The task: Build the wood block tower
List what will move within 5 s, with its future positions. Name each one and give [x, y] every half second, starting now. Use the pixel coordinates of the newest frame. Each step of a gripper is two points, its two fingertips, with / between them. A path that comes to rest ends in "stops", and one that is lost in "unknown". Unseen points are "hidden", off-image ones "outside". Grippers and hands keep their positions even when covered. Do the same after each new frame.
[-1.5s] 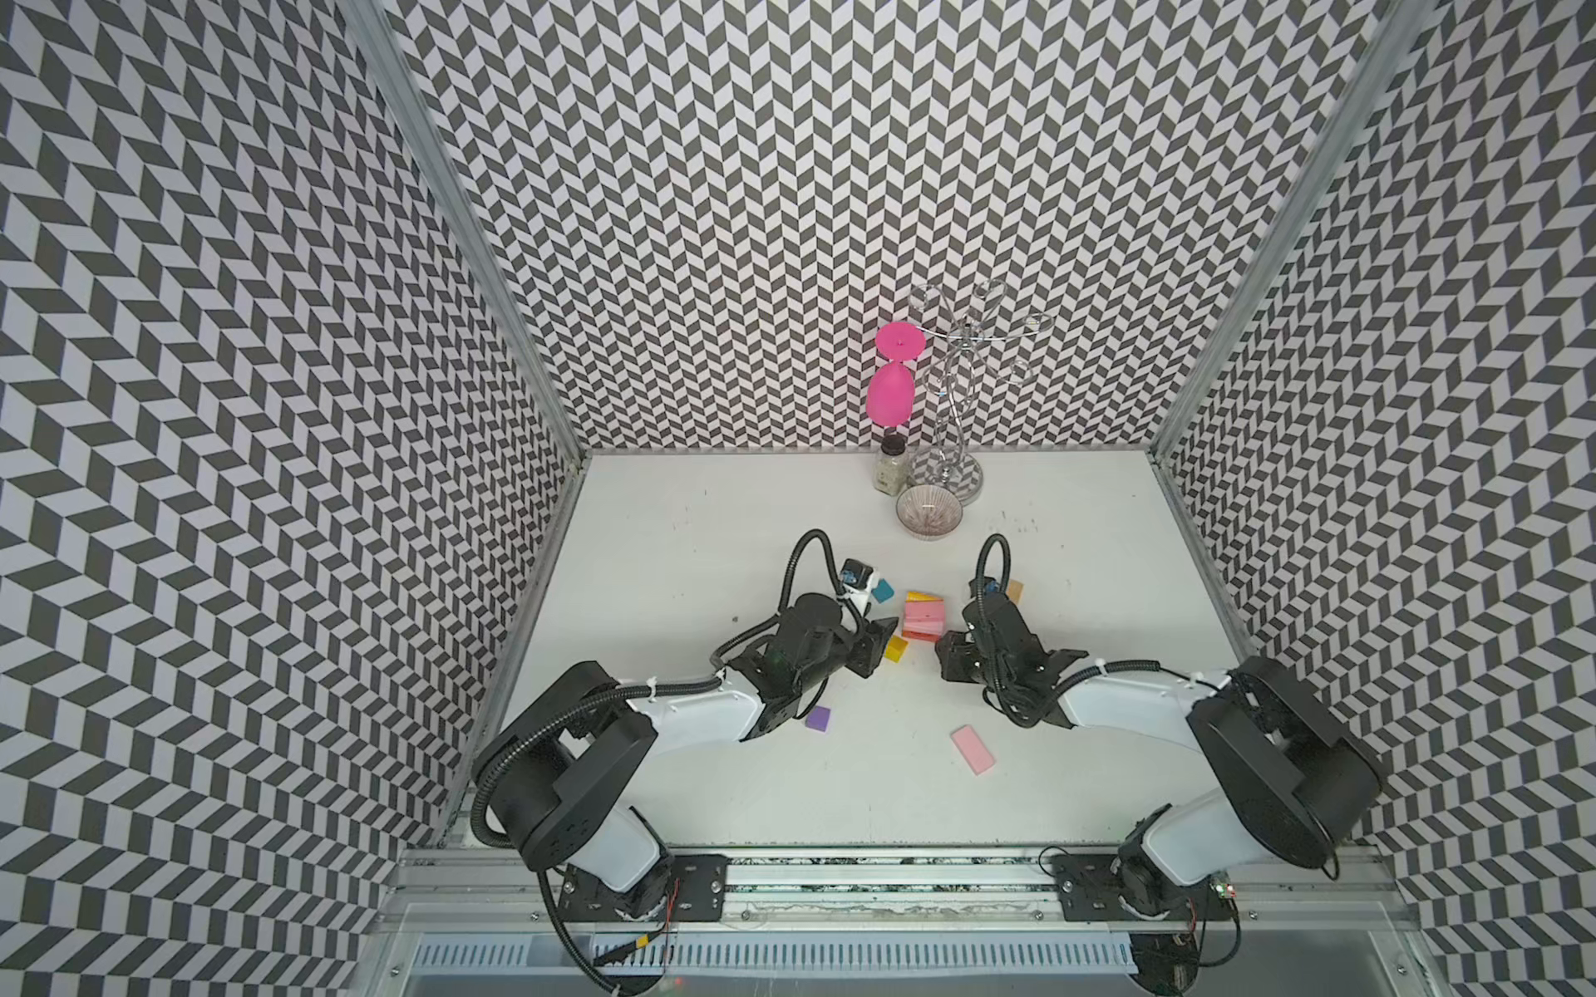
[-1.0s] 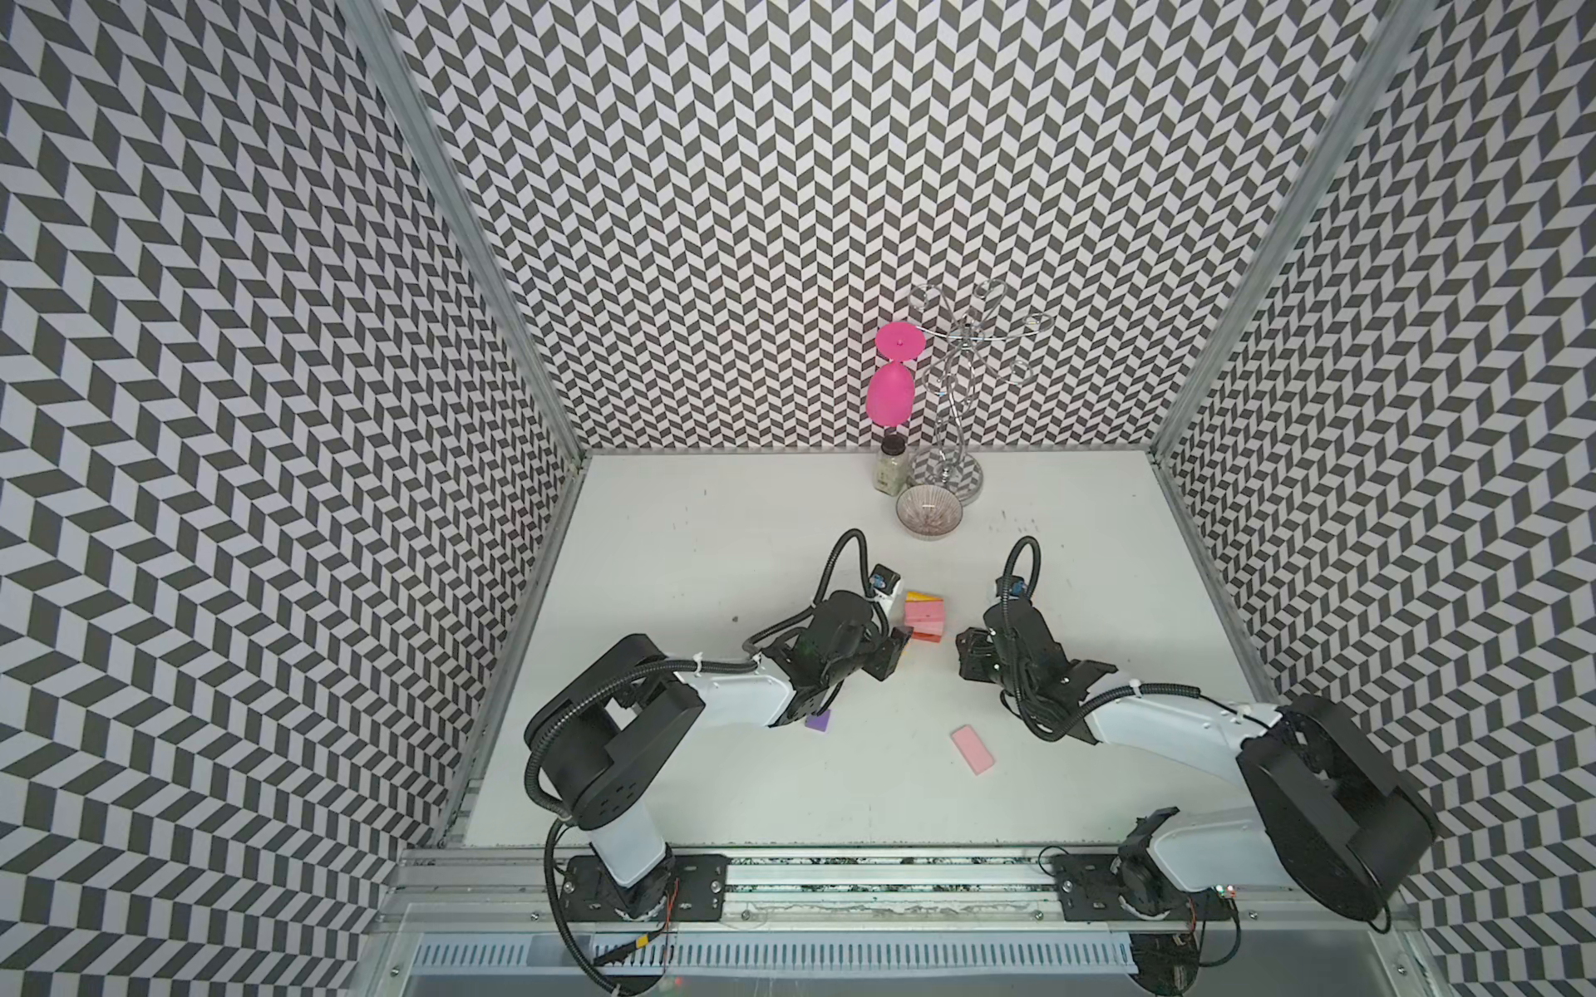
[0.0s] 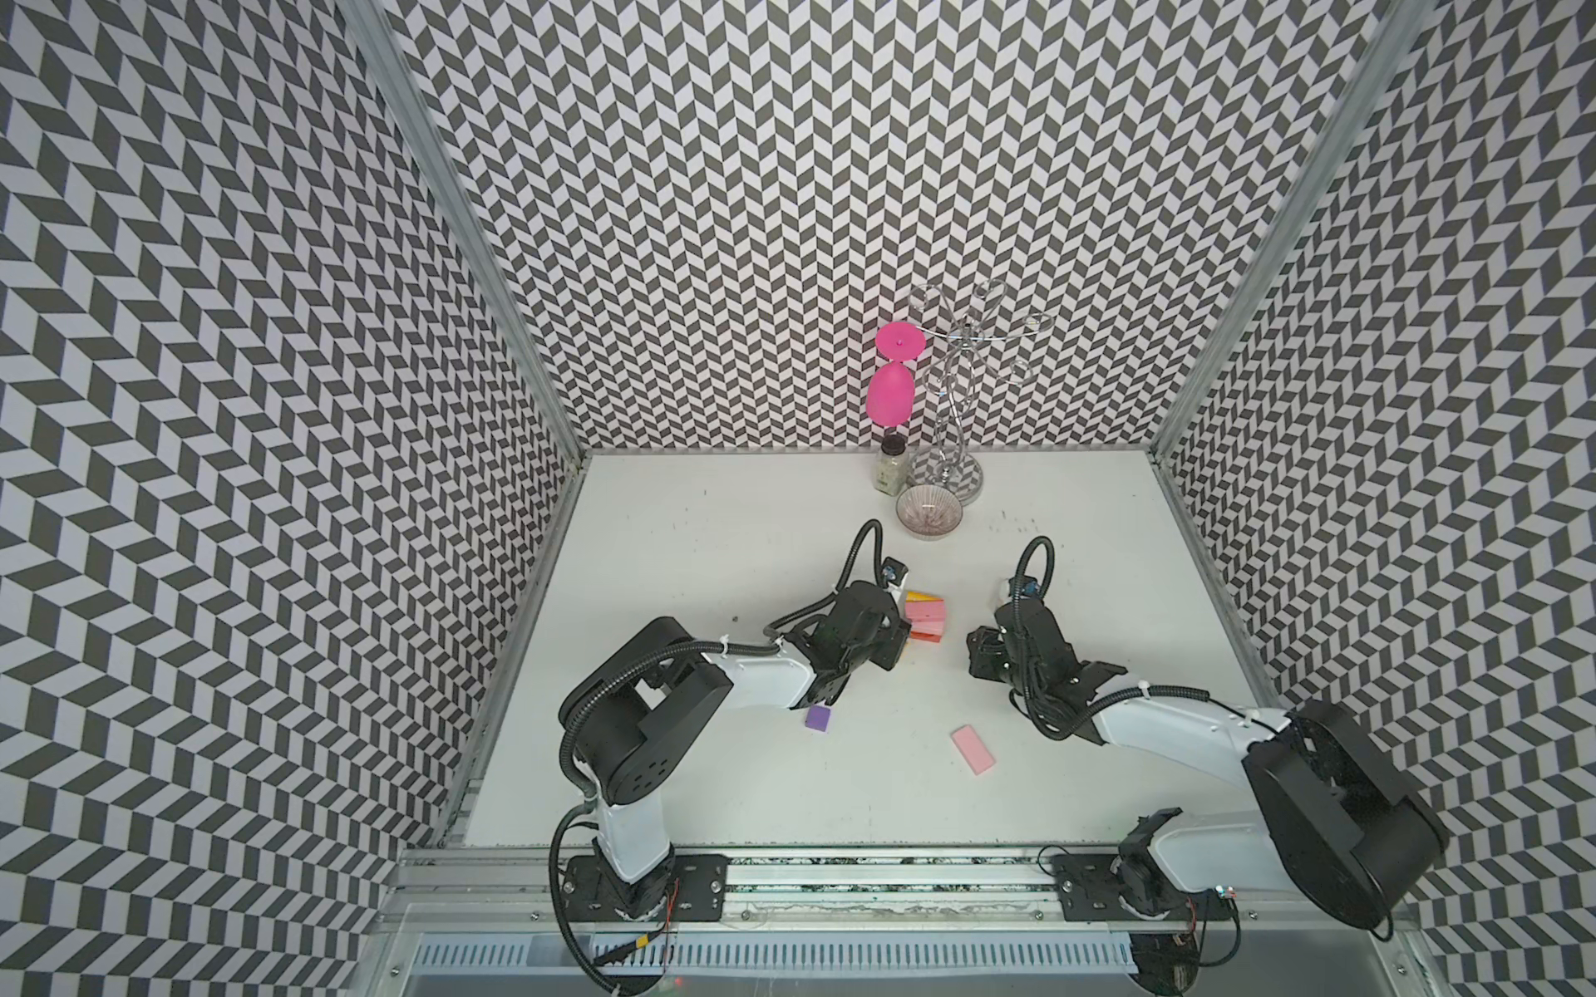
right gripper: [967, 638]/[975, 631] [967, 639]/[975, 632] [967, 640]/[975, 633] [967, 638]/[975, 631] [951, 628]/[958, 620] [940, 626]/[947, 618] [938, 624]/[945, 616] [938, 621]/[945, 614] [954, 617]/[961, 609] stops

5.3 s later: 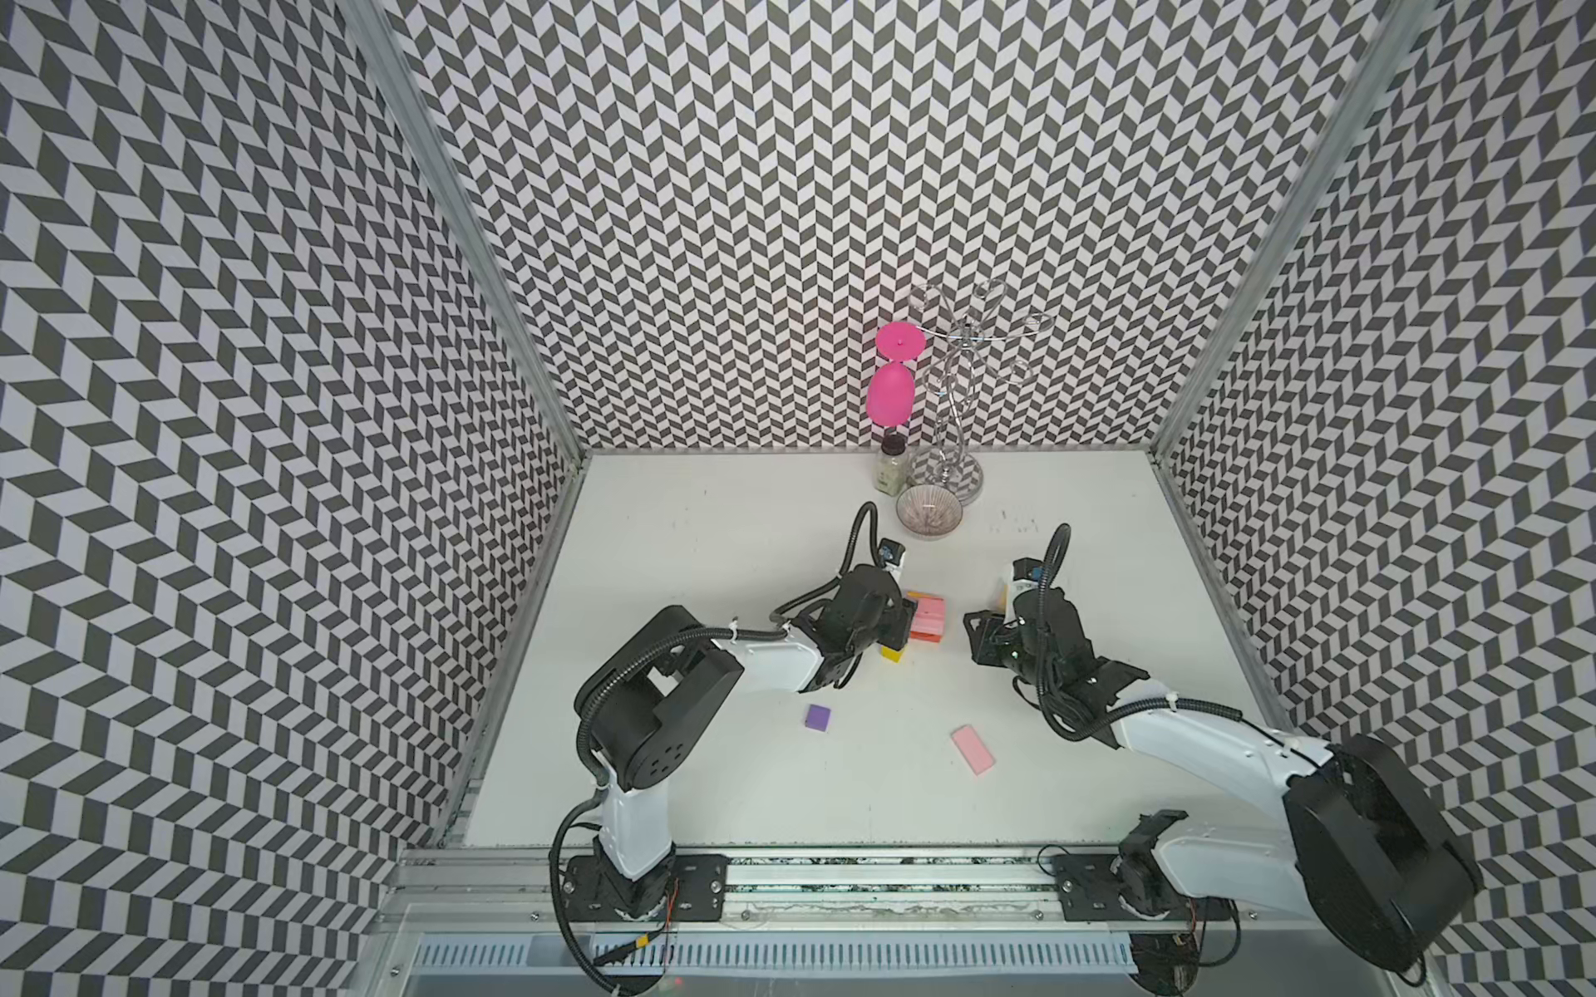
left gripper: [918, 606]/[913, 601] [909, 601]/[904, 596] [831, 580]/[825, 570] [706, 640]/[691, 600] stops
right gripper: [963, 618]/[970, 613] [963, 617]/[970, 612] [947, 612]/[957, 606] [845, 616]/[875, 608] [840, 600]/[873, 592] [846, 596]/[882, 587] [860, 600]/[897, 588] [867, 598]/[897, 587] [870, 597]/[892, 587] [868, 601]/[890, 591] [894, 603]/[916, 596]

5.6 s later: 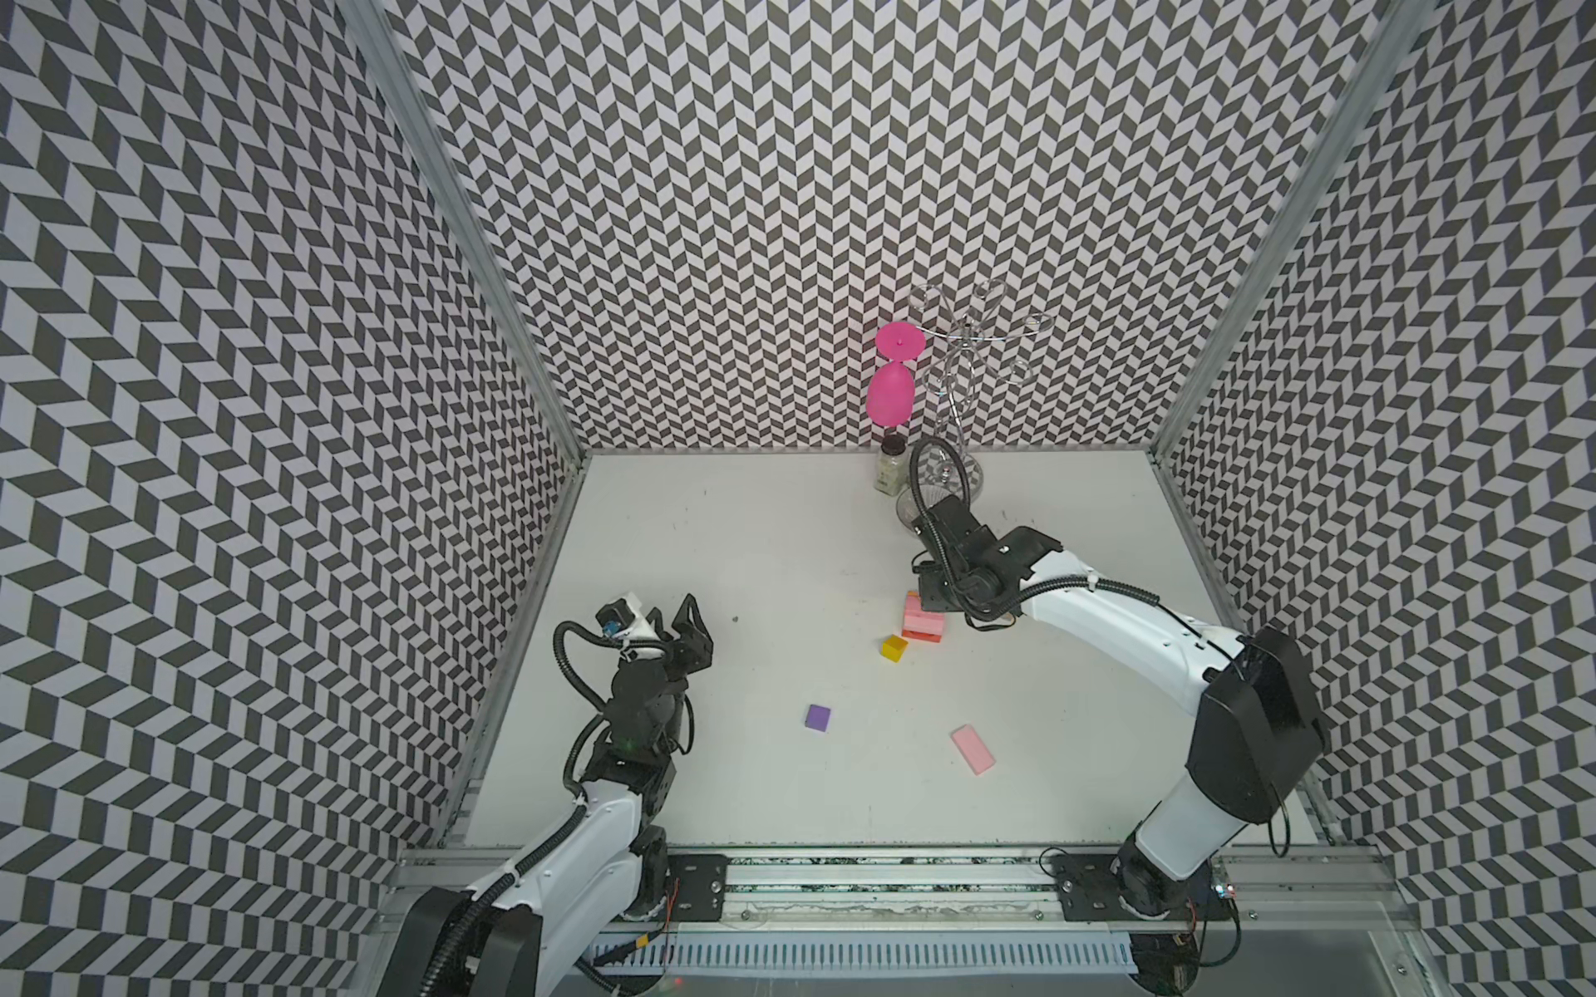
left gripper: [703, 638]/[688, 593] [703, 641]/[688, 596] [703, 641]/[688, 596] [703, 641]/[688, 596] [703, 641]/[688, 596] [703, 641]/[688, 596] [703, 641]/[688, 596] [705, 641]/[690, 596] [706, 642]/[691, 597] [708, 643]/[693, 598] [766, 673]/[761, 631]
right gripper: [925, 606]/[948, 603] [918, 616]/[940, 613] [918, 611]/[940, 611] [922, 607]/[944, 608] [923, 606]/[945, 608] [923, 606]/[945, 608] [919, 610]/[949, 610] [918, 607]/[951, 608] [919, 603]/[953, 605] [920, 599]/[955, 601] [961, 617]/[960, 570]

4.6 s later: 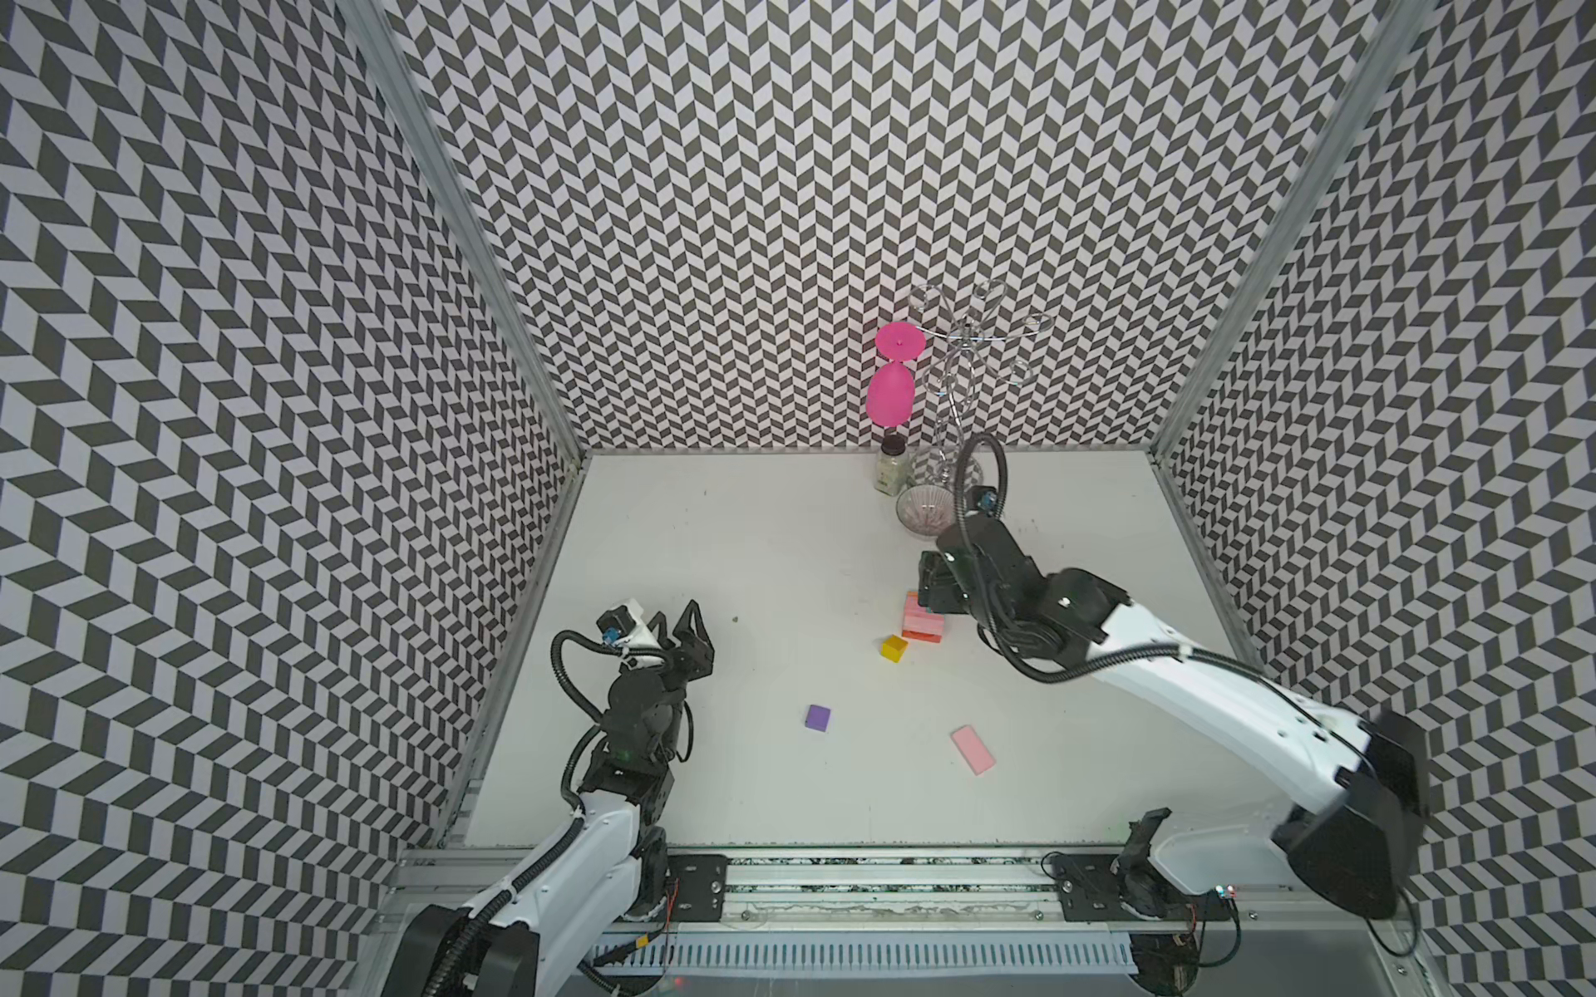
purple cube: [818, 718] [818, 718] [818, 718] hidden hidden hidden hidden hidden [885, 479] [894, 529] [902, 571]
left gripper: [708, 643]/[693, 598] [783, 683]/[781, 641] [827, 716]/[813, 689] [833, 726]/[808, 709] [832, 727]/[808, 711] [828, 725]/[808, 713] [828, 723]/[808, 713] [839, 685]/[820, 674] [879, 543]/[863, 529] [901, 540]/[891, 522] [905, 585]/[901, 563]
right gripper: [920, 598]/[955, 601] [972, 615]/[973, 567] [998, 626]/[1000, 576] stops

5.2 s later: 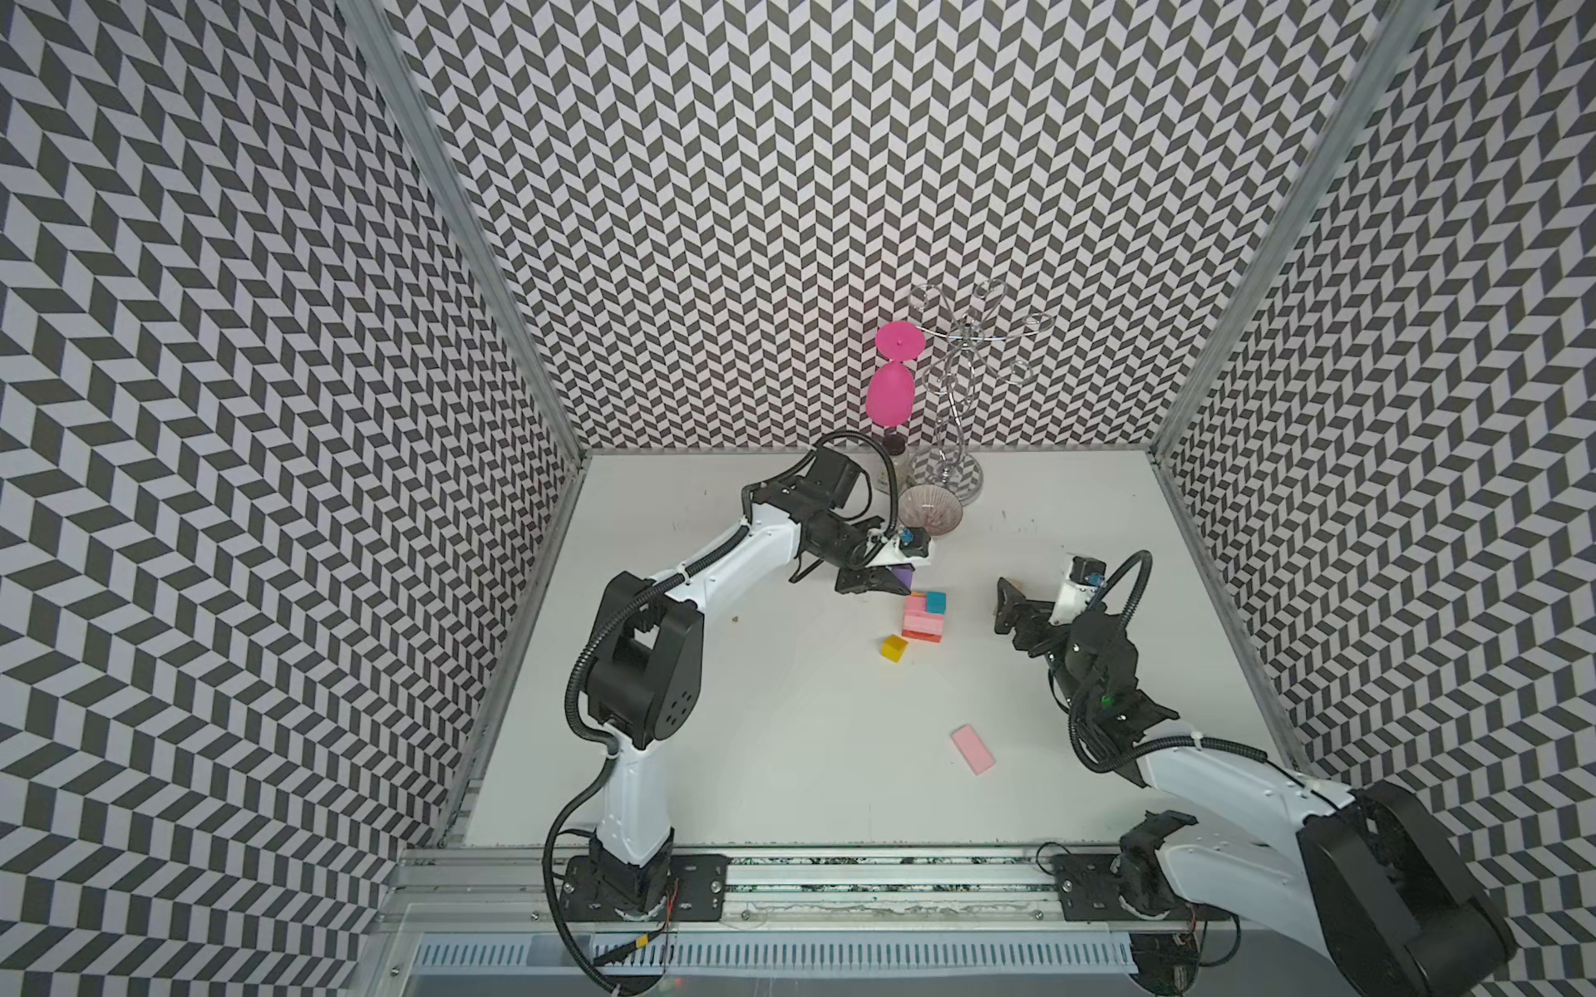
left gripper: [905, 591]/[903, 568] [921, 587]/[917, 565] [924, 595]/[922, 573] [920, 601]/[920, 581] [920, 604]/[920, 584] [920, 607]/[920, 587] [920, 608]/[920, 588] [921, 608]/[921, 588] [922, 608]/[922, 588] [930, 621]/[923, 576] [851, 596]/[875, 538]

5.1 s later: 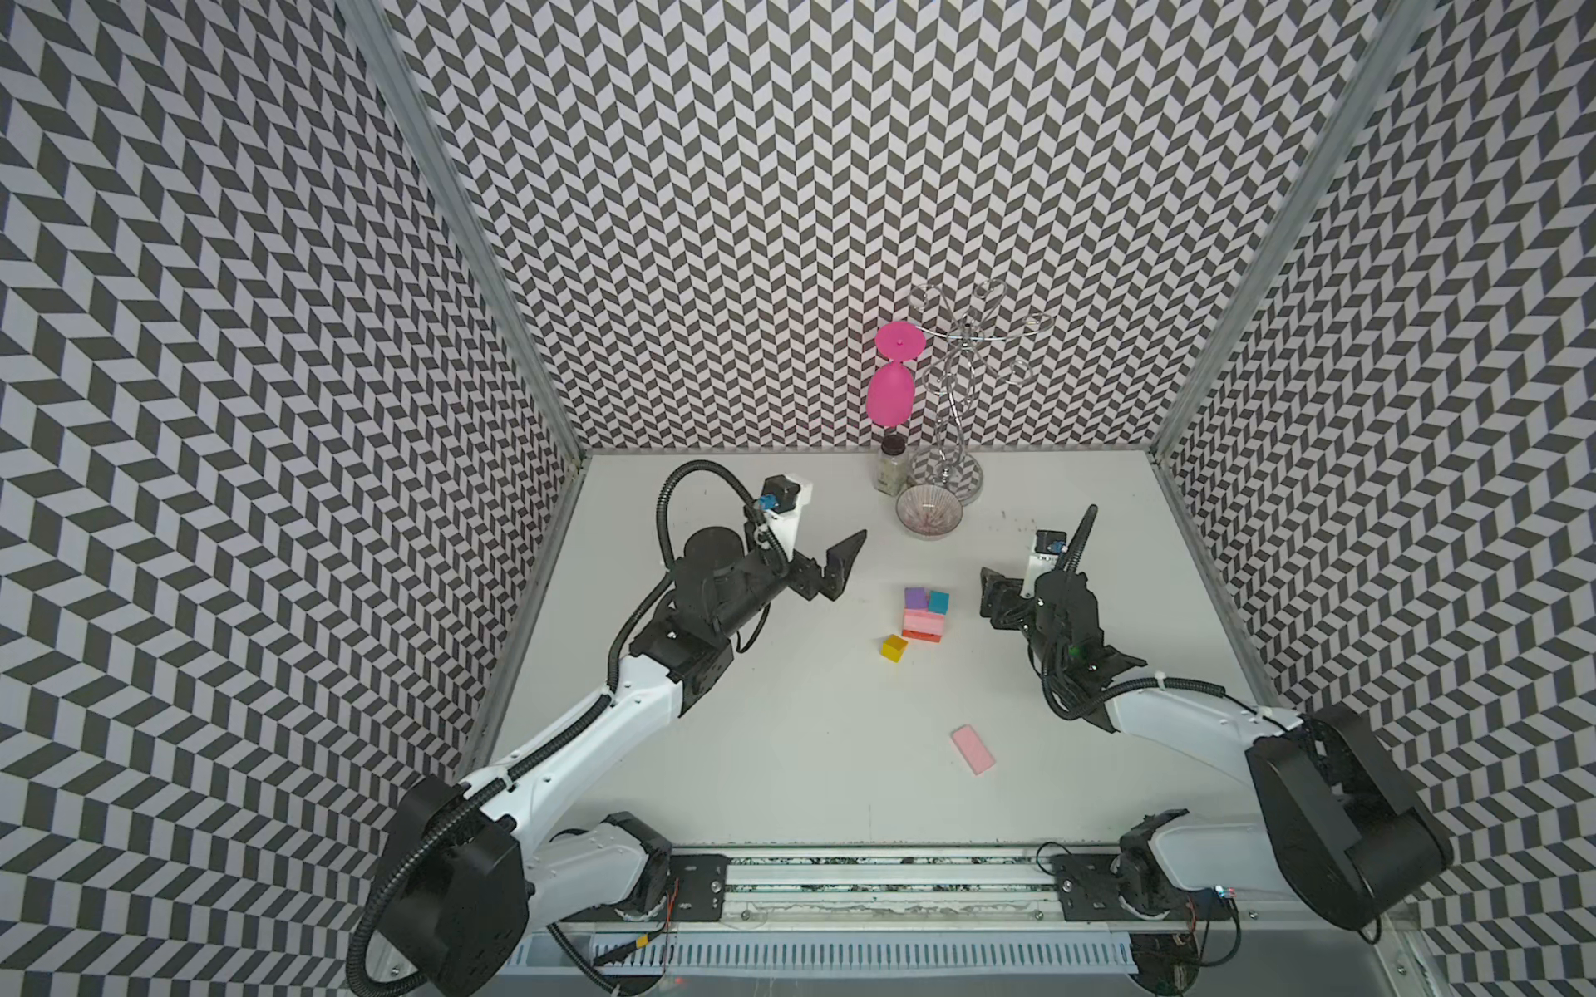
left gripper: [835, 591]/[865, 531] [858, 593]/[860, 551] [875, 602]/[876, 561] [892, 611]/[892, 571] [900, 618]/[900, 576] [902, 620]/[904, 578] [903, 619]/[905, 577] [903, 619]/[906, 576] [904, 620]/[907, 578] [887, 618]/[889, 574] [842, 611]/[841, 562]
right gripper: [982, 613]/[982, 568] [970, 618]/[970, 581] [961, 622]/[961, 584] [952, 625]/[952, 588] [950, 626]/[948, 588] [948, 628]/[948, 588] [946, 632]/[946, 593] [947, 637]/[947, 597] [952, 639]/[952, 601] [955, 646]/[953, 608] [955, 661]/[949, 621]

